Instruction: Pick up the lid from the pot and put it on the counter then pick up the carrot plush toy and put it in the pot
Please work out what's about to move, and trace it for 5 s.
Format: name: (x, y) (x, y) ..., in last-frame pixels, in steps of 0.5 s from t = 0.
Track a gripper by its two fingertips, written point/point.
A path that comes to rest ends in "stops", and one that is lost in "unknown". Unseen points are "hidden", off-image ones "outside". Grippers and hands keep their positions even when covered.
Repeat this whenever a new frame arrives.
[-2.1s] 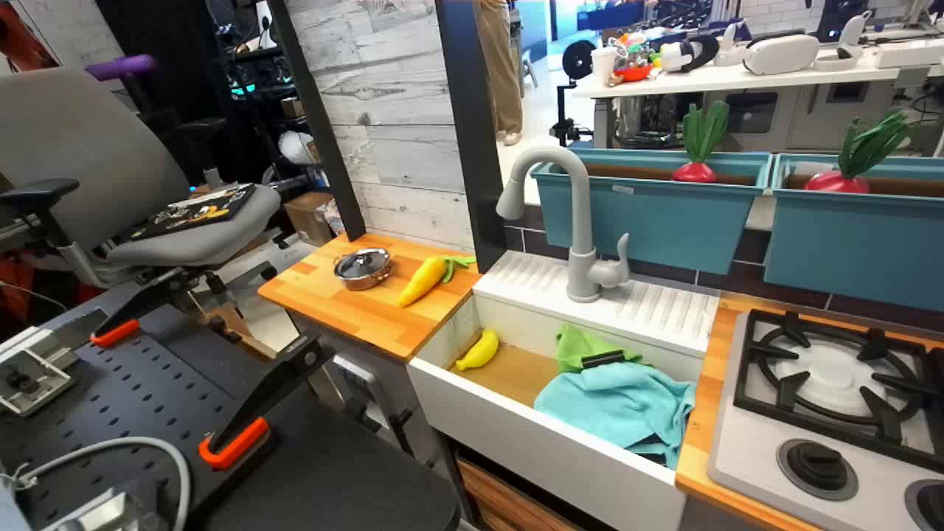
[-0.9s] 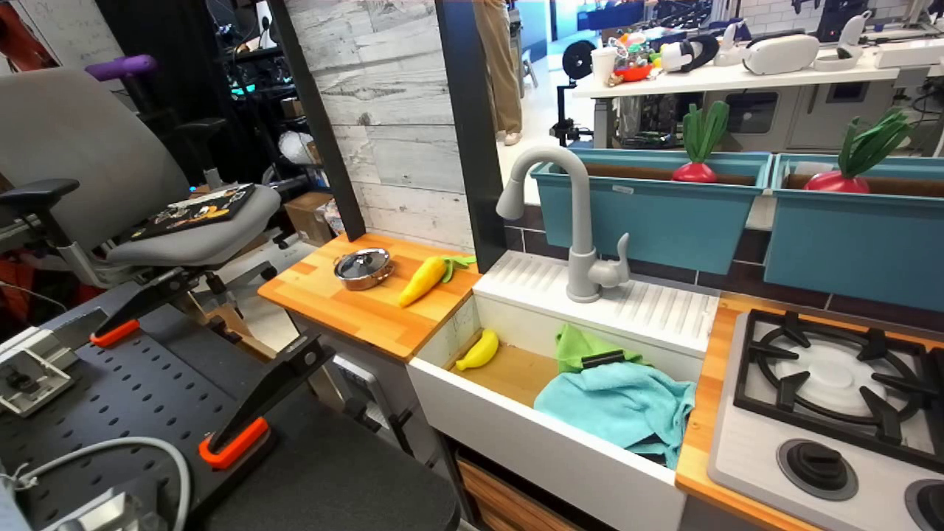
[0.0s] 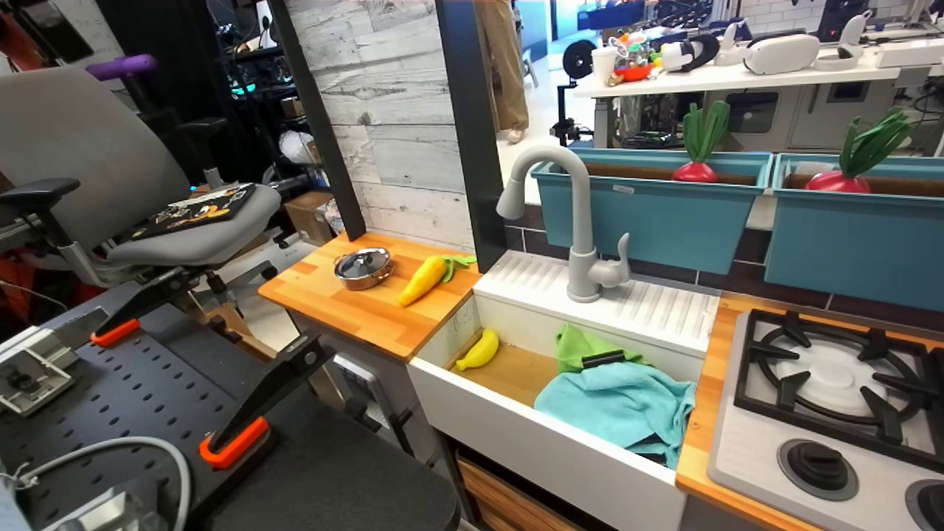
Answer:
gripper: (85, 57)/(69, 55) (210, 160)/(194, 139) (232, 207)/(215, 181) (231, 207)/(215, 181) (231, 206)/(215, 181) (237, 201)/(221, 175) (295, 188)/(276, 164) (343, 249)/(325, 228) (355, 265)/(336, 248) (373, 256)/(351, 240) (373, 263)/(364, 256)

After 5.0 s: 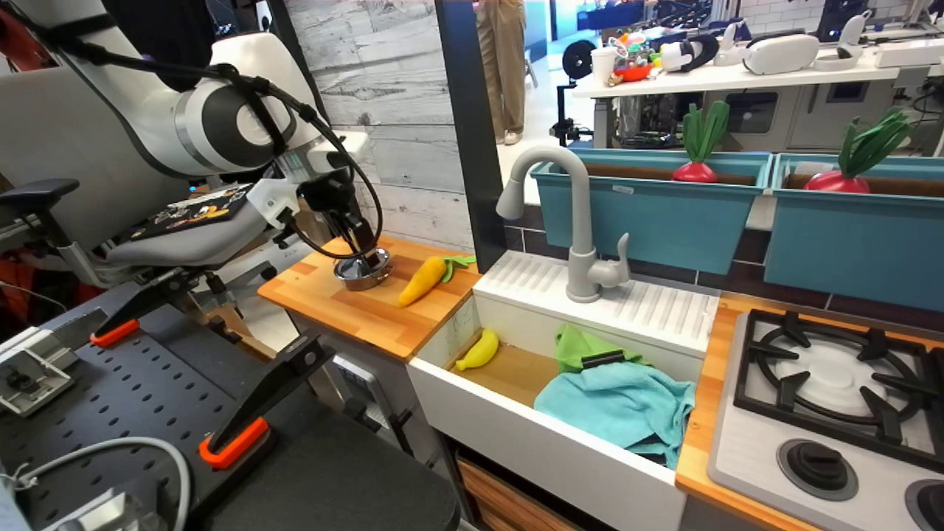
small steel pot lid with black knob: (361, 264) (361, 262) (334, 251) (312, 260) (308, 280) stops
gripper: (373, 263)/(364, 256) (368, 258)/(368, 258) (341, 245)/(341, 245) (312, 248)/(312, 248) (312, 281)/(311, 281) (324, 280)/(312, 275) (316, 278)/(288, 268) (300, 242)/(271, 233) (351, 212)/(320, 204) (413, 240)/(379, 228) (433, 277)/(400, 262)

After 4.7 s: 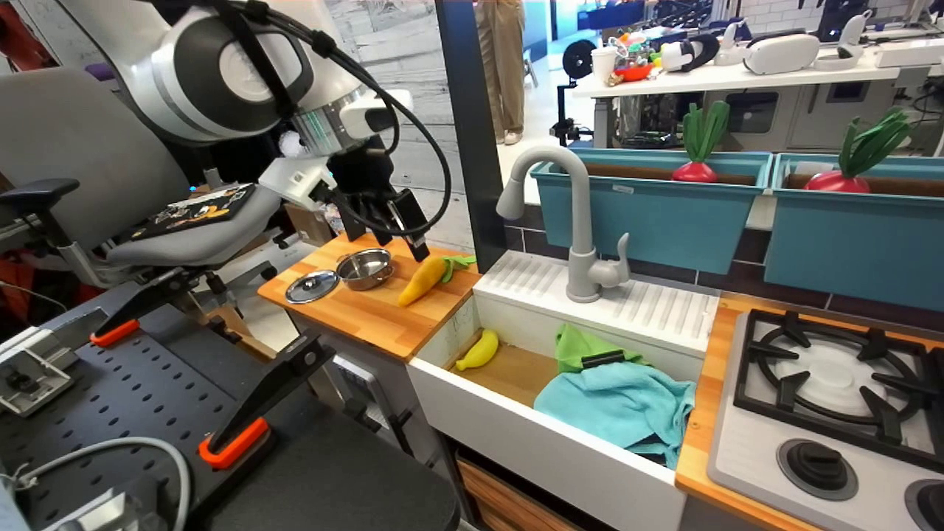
orange carrot plush toy: (429, 277) (429, 277) (429, 277) (416, 268) (400, 258) (384, 250) (370, 244) (369, 256) (367, 268) stops
gripper: (421, 256)/(388, 243) (437, 281)/(404, 266) (434, 283)/(414, 273) (409, 264)/(409, 264) (397, 253)/(397, 253) (379, 236)/(379, 236) (364, 240)/(364, 240) (358, 255)/(358, 255) (371, 274)/(356, 268) (372, 269)/(340, 257) (350, 241)/(317, 230)

